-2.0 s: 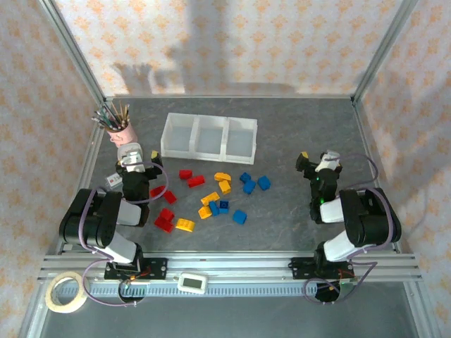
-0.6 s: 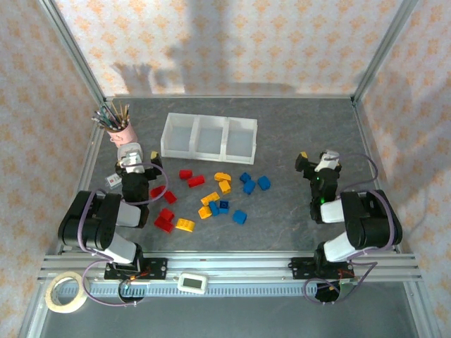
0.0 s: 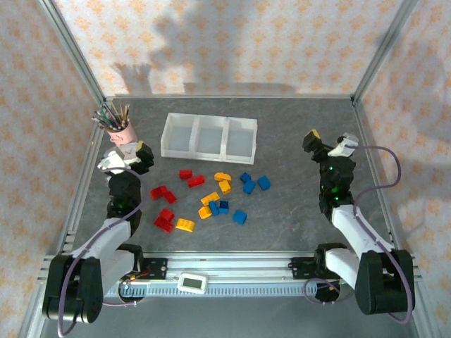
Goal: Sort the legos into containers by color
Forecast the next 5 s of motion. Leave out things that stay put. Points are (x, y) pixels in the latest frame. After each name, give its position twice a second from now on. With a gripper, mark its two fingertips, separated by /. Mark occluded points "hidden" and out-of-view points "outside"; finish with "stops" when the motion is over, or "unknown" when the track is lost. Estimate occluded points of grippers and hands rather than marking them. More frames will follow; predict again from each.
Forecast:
long red lego brick: (196, 181) (196, 181) (196, 181) hidden hidden hidden hidden hidden hidden hidden (182, 132)
robot's left gripper: (113, 152)/(135, 140) (123, 154)/(141, 140) (161, 159)/(181, 151) (180, 179)/(201, 171) (183, 178)/(204, 170) (185, 177)/(202, 170) (187, 172)/(201, 167) (175, 147)/(189, 141) (157, 129)/(170, 123) (165, 123)/(178, 117) (163, 121)/(182, 113)
robot's right gripper: (318, 127)/(341, 136) (308, 136)/(326, 148) (271, 151)/(292, 159) (248, 168)/(270, 171) (247, 169)/(269, 172) (247, 169)/(269, 172) (246, 165)/(268, 169) (243, 158)/(265, 162) (236, 148)/(258, 153) (235, 146)/(257, 150) (236, 145)/(259, 147)

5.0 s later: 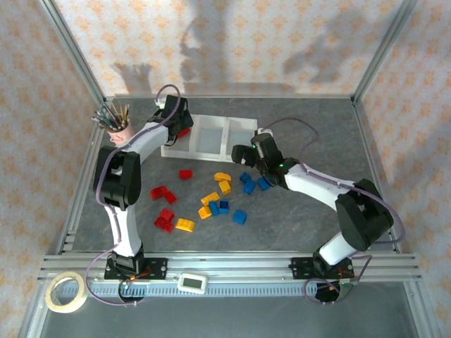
small red lego brick: (185, 174) (185, 174) (185, 174) hidden hidden hidden hidden hidden (184, 142) stops
robot's left gripper: (163, 121)/(182, 113) (167, 137)/(188, 130) (170, 159)/(194, 155) (177, 169)/(194, 167) (180, 169)/(191, 167) (179, 165)/(190, 164) (170, 138)/(181, 136) (170, 119)/(181, 115) (169, 122)/(184, 116) (160, 131)/(178, 124) (145, 172)/(166, 161)
robot's right gripper: (236, 145)/(259, 147) (235, 160)/(257, 163) (227, 168)/(248, 170) (227, 167)/(249, 170) (228, 167)/(249, 170) (229, 166)/(251, 169) (224, 153)/(247, 155) (221, 150)/(244, 151) (221, 147)/(245, 148) (223, 153)/(247, 152) (213, 173)/(235, 169)

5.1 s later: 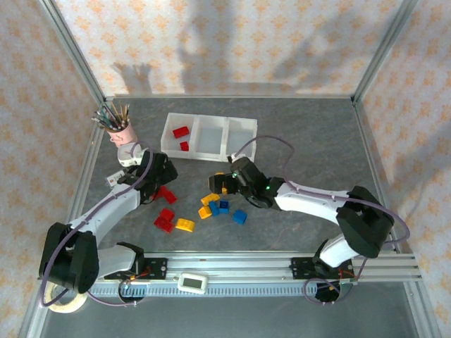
long red lego brick: (158, 192) hidden hidden hidden hidden hidden (181, 138) stops
robot's left gripper: (144, 175)/(166, 164) (143, 192)/(164, 181) (147, 193)/(164, 183) (148, 192)/(161, 184) (152, 162)/(165, 155) (167, 131)/(179, 125) (165, 127)/(182, 118) (154, 141)/(173, 132) (153, 177)/(174, 169) (161, 195)/(180, 189) (167, 194)/(178, 191)
robot's right gripper: (210, 175)/(233, 171) (207, 180)/(229, 176) (207, 181)/(229, 177) (206, 181)/(228, 177) (208, 169)/(230, 167) (217, 153)/(240, 153) (217, 149)/(240, 149) (212, 160)/(236, 158) (204, 185)/(227, 180) stops

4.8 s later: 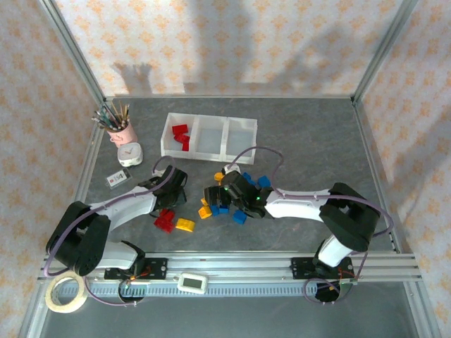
robot's left gripper: (165, 194)/(178, 191) (169, 193)/(176, 191) (172, 182)/(178, 181) (167, 138)/(173, 136) (176, 115)/(182, 113) (172, 119)/(184, 115) (163, 122)/(178, 116) (159, 176)/(177, 169) (153, 205)/(172, 197) (165, 203)/(183, 196) (161, 201)/(179, 194)
robot's right gripper: (206, 187)/(228, 182) (206, 185)/(228, 181) (207, 181)/(230, 177) (221, 162)/(244, 162) (219, 153)/(242, 152) (218, 153)/(242, 152) (217, 156)/(241, 154) (207, 190)/(229, 183) (211, 198)/(233, 191) stops

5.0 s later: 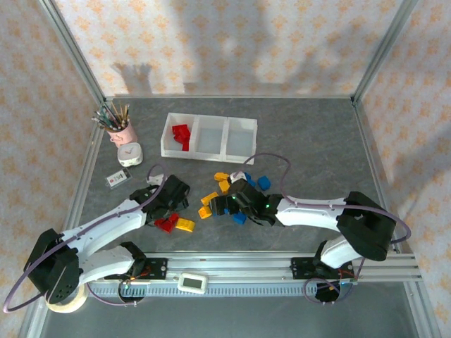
small red lego brick: (171, 218) hidden hidden hidden hidden hidden hidden (177, 145) stops
robot's left gripper: (161, 200)/(179, 194) (161, 206)/(180, 200) (171, 206)/(188, 201) (170, 207)/(185, 202) (176, 203)/(182, 201) (166, 153)/(173, 150) (169, 122)/(176, 119) (160, 122)/(175, 117) (158, 179)/(179, 172) (152, 215)/(174, 203) (162, 221)/(179, 210)
robot's right gripper: (212, 196)/(234, 190) (212, 196)/(234, 190) (213, 196)/(235, 190) (213, 196)/(236, 190) (213, 196)/(236, 190) (220, 172)/(243, 170) (224, 161)/(247, 160) (222, 162)/(245, 161) (213, 189)/(235, 183) (212, 195)/(233, 187) (213, 197)/(234, 189)

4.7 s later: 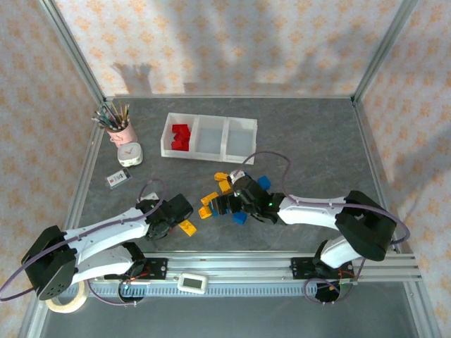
long red lego brick: (163, 225) hidden hidden hidden hidden (179, 133) stops
robot's left gripper: (153, 222)/(173, 209) (168, 216)/(180, 208) (172, 212)/(178, 208) (162, 166)/(168, 162) (168, 120)/(174, 116) (164, 120)/(179, 113) (163, 132)/(186, 123) (172, 166)/(196, 161) (171, 174)/(193, 168) (171, 174)/(193, 167) (171, 169)/(193, 163)
robot's right gripper: (212, 196)/(233, 187) (213, 197)/(234, 189) (213, 196)/(234, 189) (224, 171)/(247, 169) (233, 162)/(256, 163) (231, 159)/(255, 160) (229, 168)/(252, 168) (216, 187)/(239, 187) (212, 195)/(230, 196) (218, 196)/(226, 196) (217, 179)/(223, 179)

